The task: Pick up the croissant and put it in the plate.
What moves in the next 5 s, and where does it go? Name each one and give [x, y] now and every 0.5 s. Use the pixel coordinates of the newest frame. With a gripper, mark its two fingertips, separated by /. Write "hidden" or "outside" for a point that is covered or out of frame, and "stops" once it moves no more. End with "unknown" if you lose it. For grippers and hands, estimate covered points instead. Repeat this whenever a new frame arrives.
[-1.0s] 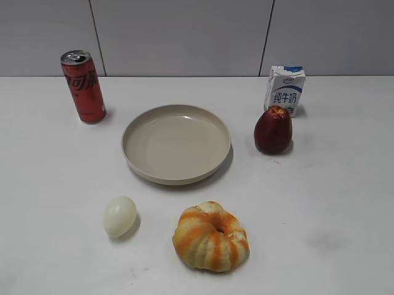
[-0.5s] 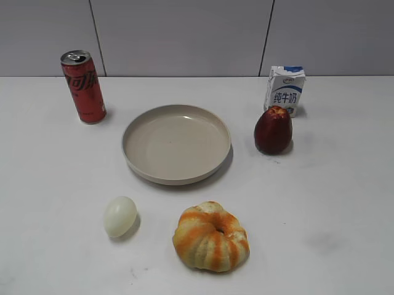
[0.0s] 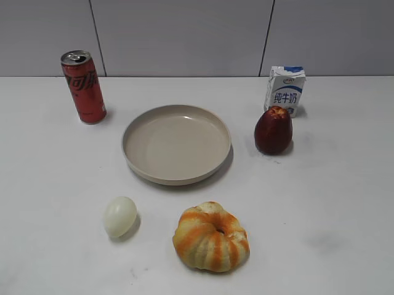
orange-striped croissant: [211, 237] [211, 237] [211, 237] [211, 237] [207, 226] [194, 183] [180, 139] [174, 145] [173, 148] stops
robot's right gripper: outside outside [340, 139]/[382, 131] [202, 207]/[237, 185] [185, 252]/[215, 225] [200, 247]/[205, 241] [165, 146]/[172, 141] [161, 133]/[167, 130] [153, 150]/[179, 134] [179, 58]/[213, 43] [336, 94]/[379, 81]

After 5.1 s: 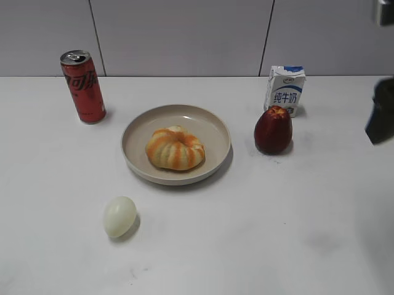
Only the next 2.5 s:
robot's right gripper: [371, 135]/outside outside outside stops

